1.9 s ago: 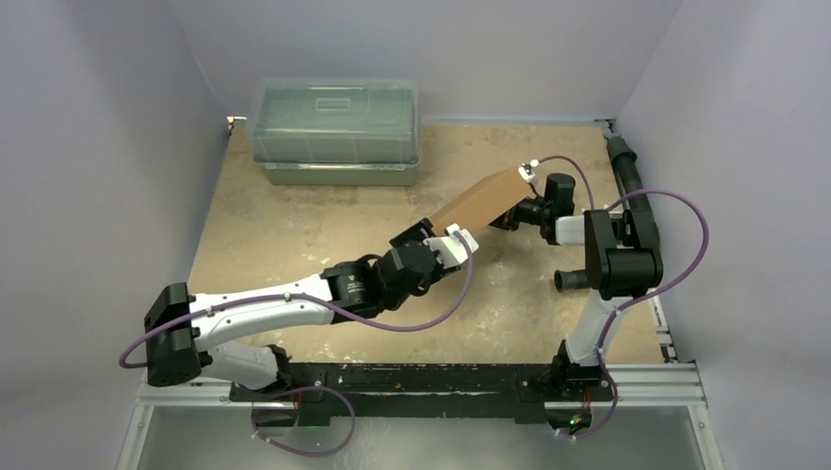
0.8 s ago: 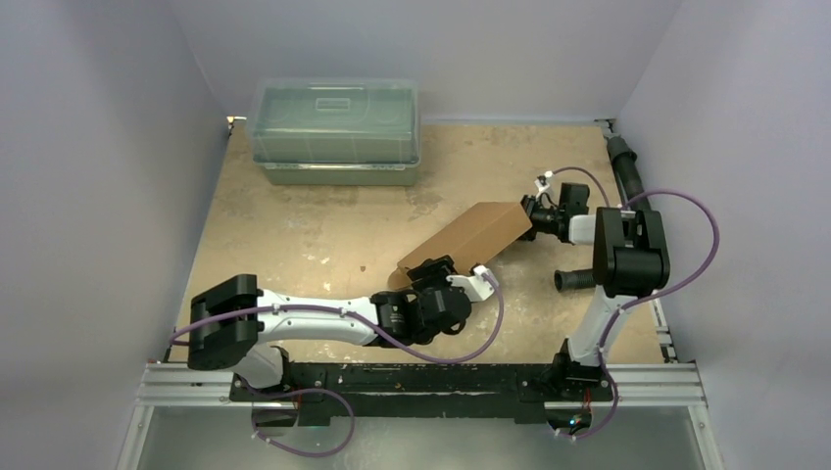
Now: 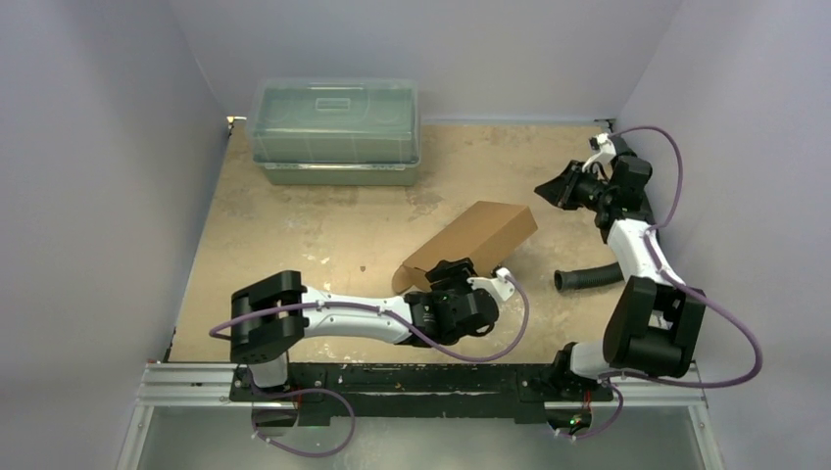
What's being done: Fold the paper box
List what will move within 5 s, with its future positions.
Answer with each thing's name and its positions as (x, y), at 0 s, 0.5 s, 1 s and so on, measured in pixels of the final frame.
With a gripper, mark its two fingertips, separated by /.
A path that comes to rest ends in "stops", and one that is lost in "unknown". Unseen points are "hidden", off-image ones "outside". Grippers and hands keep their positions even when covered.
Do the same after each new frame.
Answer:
brown cardboard box: (467, 247) (474, 247) (482, 250) (483, 256) (472, 261) (469, 263) (467, 264) stops
robot's left gripper: (446, 265)/(459, 284) (458, 272)/(477, 303) (470, 277)/(493, 312) (467, 286)/(491, 320) (459, 289)/(479, 315) (457, 288)/(469, 314) (459, 290)/(473, 317) (462, 293)/(477, 322) (468, 308)/(489, 344) (406, 237)/(436, 251) (417, 253)/(430, 258)
robot's right gripper: (537, 188)/(540, 188) (548, 184)/(553, 184) (542, 191)/(557, 190) (537, 200)/(554, 197) (536, 213)/(554, 209) (535, 215)/(553, 210) (542, 237)/(543, 235) (517, 262)/(518, 261) (508, 251)/(512, 245) (517, 249)/(523, 239) (527, 292)/(527, 292)

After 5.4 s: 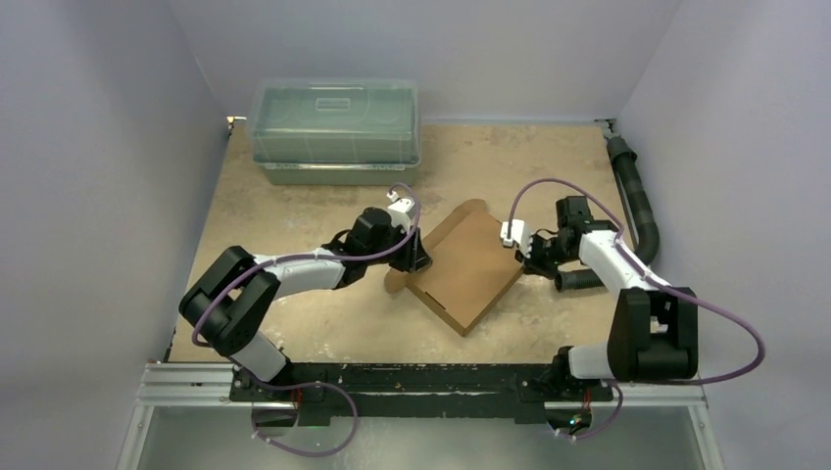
brown cardboard box: (461, 266) (458, 259) (464, 261) (464, 261) (464, 261) (464, 261) (465, 268) (477, 285) stops
robot's left gripper: (424, 258)/(431, 261) (427, 281)/(433, 282) (446, 285)/(453, 285) (386, 250)/(399, 249) (380, 236)/(398, 236) (392, 227)/(399, 229) (392, 243)/(393, 244) (407, 278)/(408, 278) (394, 272)/(407, 275) (392, 277)/(404, 281) (397, 281)/(403, 283)
robot's right gripper: (523, 271)/(523, 271) (488, 230)/(490, 226) (496, 217)/(511, 192) (474, 269)/(481, 233) (474, 267)/(483, 231) (477, 265)/(486, 230) (482, 264)/(492, 230) (479, 269)/(488, 238) (456, 277)/(462, 240) stops

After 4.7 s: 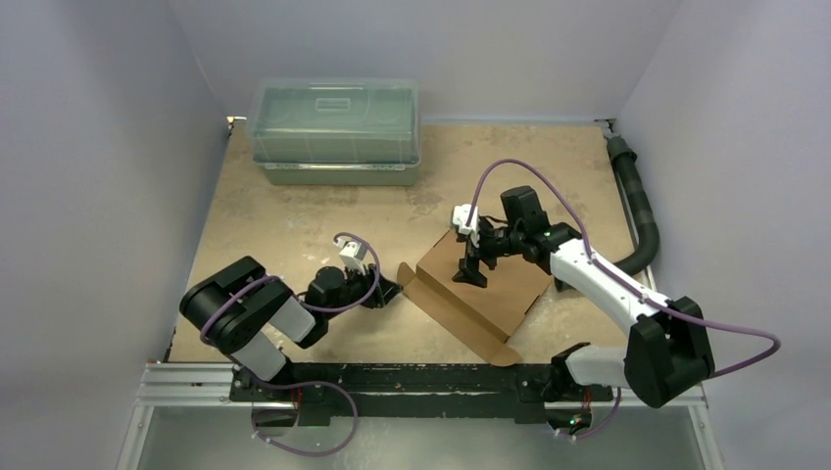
robot's right gripper: (452, 278)/(457, 241) (453, 280)/(457, 244) (448, 271)/(456, 236) (440, 274)/(452, 241) (440, 260)/(459, 231) (455, 243)/(480, 226) stops

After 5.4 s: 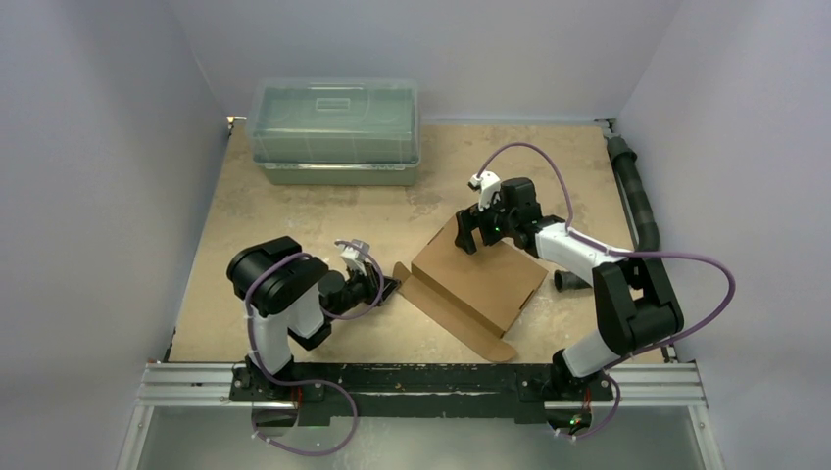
robot's left gripper: (399, 281)/(400, 282) (405, 282)/(406, 282) (406, 283)/(406, 284) (405, 281)/(406, 282) (407, 277)/(407, 278) (404, 275)/(406, 275) (405, 272)/(406, 272) (412, 260)/(413, 261) (410, 255)/(416, 259) (396, 239)/(412, 245) (418, 283)/(425, 283)
robot's right gripper: (458, 241)/(484, 225) (458, 241)/(484, 225) (457, 240)/(484, 224) (458, 239)/(484, 223) (459, 237)/(486, 221) (459, 236)/(486, 221) (459, 236)/(486, 220) (460, 236)/(487, 220) (460, 236)/(487, 219) (461, 235)/(488, 216) (485, 248)/(502, 220)

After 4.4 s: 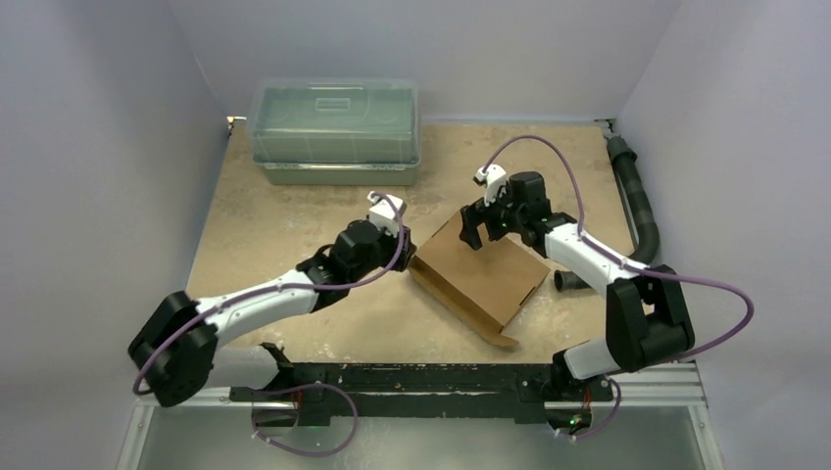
robot's left gripper: (399, 239)/(414, 247) (412, 277)/(420, 277) (436, 282)/(437, 282) (441, 278)/(443, 278) (438, 258)/(439, 258) (438, 240)/(441, 240) (398, 277)/(413, 278) (413, 286)/(427, 283) (404, 274)/(424, 271) (399, 285)/(415, 283) (427, 269)/(445, 265)
robot's right gripper: (461, 235)/(488, 217) (482, 247)/(501, 219) (487, 252)/(504, 224) (491, 247)/(511, 223) (493, 246)/(514, 224) (498, 239)/(521, 220) (513, 243)/(535, 217) (514, 250)/(537, 229) (511, 251)/(531, 241) (506, 244)/(514, 241) (492, 240)/(507, 232)

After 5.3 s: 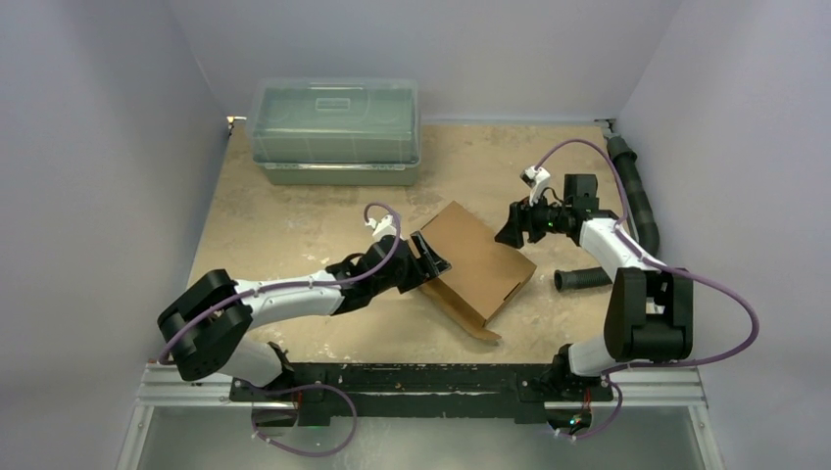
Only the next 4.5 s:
robot's left gripper: (427, 275)/(448, 265) (432, 272)/(447, 263) (425, 242)/(436, 235) (421, 233)/(440, 237) (437, 320)/(447, 349) (463, 318)/(473, 356) (477, 324)/(481, 342) (486, 325)/(488, 339) stops
robot's right gripper: (495, 237)/(511, 227) (496, 239)/(511, 229) (501, 235)/(517, 223) (505, 240)/(524, 209) (505, 280)/(510, 241) stops

